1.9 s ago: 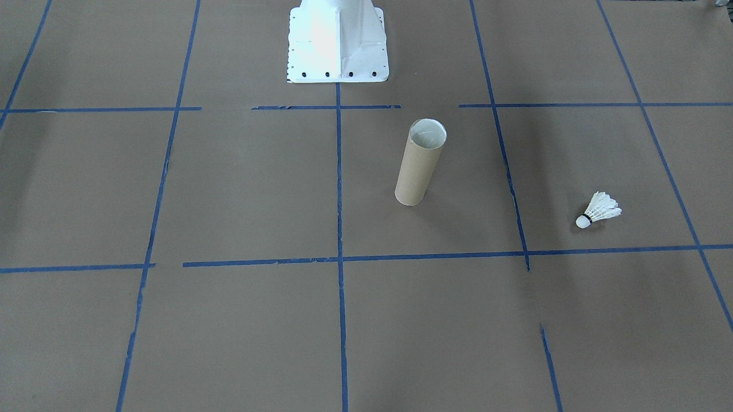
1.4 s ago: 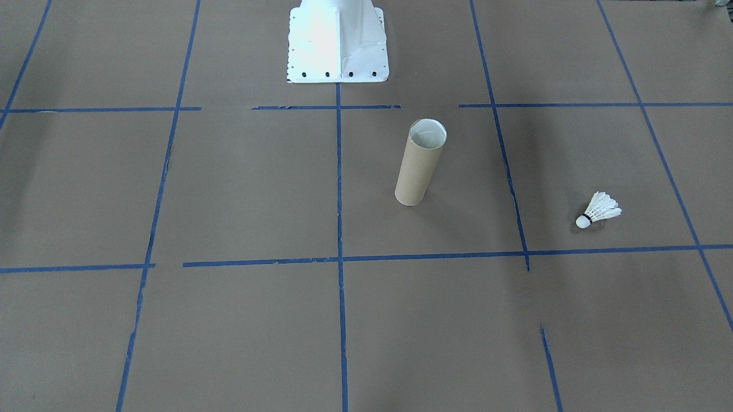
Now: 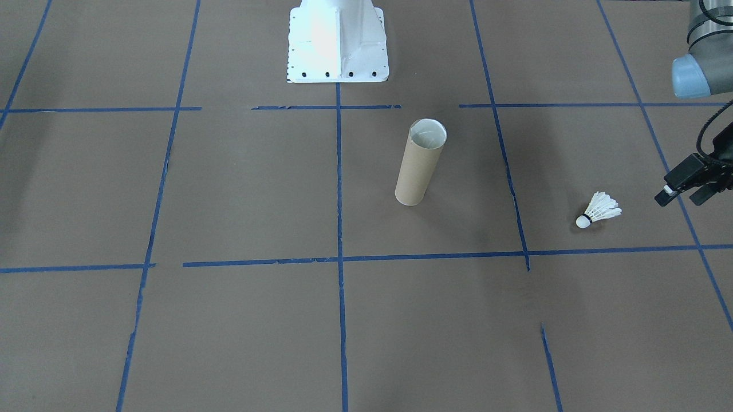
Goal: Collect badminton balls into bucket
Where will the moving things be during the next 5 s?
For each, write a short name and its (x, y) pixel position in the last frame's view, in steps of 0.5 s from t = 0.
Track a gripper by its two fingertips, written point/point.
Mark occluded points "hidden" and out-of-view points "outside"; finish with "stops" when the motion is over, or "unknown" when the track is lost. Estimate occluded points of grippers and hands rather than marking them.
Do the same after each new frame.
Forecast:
white feather shuttlecock: (599, 209) (599, 209) (599, 209) (599, 209) (599, 209) (598, 208) (596, 207) (595, 198) (593, 171) (580, 132) (543, 106)
black two-finger gripper: (661, 200)/(695, 200) (650, 198)/(672, 198) (639, 196)/(649, 197) (624, 196)/(627, 198) (604, 199)/(608, 201) (595, 202)/(600, 204) (592, 204)/(597, 206) (590, 197)/(595, 200) (586, 170)/(591, 173) (571, 130)/(576, 133) (531, 103)/(536, 104)

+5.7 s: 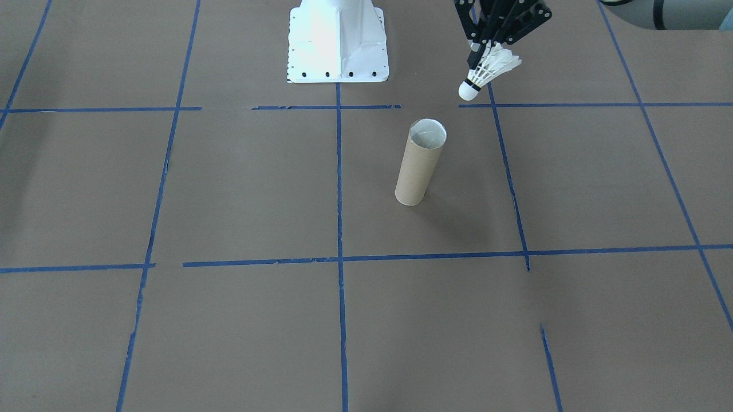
white feather shuttlecock: (489, 70) (450, 80) (437, 89) (438, 99) (439, 108) (436, 117) (431, 127) (428, 133) stops
black two-finger gripper: (472, 63)/(479, 63) (432, 78)/(439, 76) (419, 90)/(426, 87) (421, 99)/(428, 97) (422, 109)/(430, 106) (421, 112)/(445, 112) (419, 113)/(468, 114) (470, 139)/(534, 146) (585, 196)/(651, 213) outside outside

